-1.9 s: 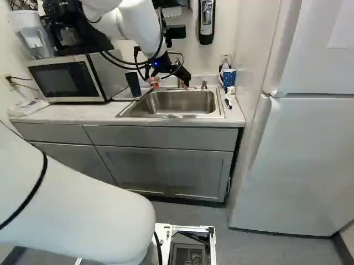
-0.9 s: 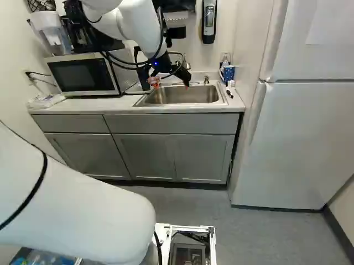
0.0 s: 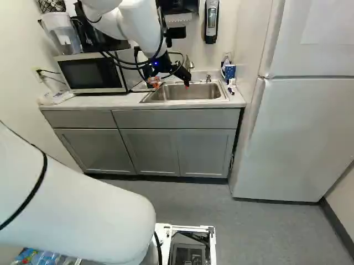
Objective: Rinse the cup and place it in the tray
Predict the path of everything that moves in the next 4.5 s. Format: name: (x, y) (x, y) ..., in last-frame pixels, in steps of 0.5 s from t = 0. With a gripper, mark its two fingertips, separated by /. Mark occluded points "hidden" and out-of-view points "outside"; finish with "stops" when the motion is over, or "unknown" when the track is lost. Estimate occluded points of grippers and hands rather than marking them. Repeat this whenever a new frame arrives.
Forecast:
black robot gripper: (158, 89)/(187, 89) (158, 90)/(187, 90) (158, 93)/(187, 93) (157, 97)/(186, 98) (156, 103)/(185, 104) (154, 110)/(183, 111) (152, 116)/(180, 117) (150, 121)/(178, 122) (149, 124)/(177, 125) (148, 125)/(176, 126)

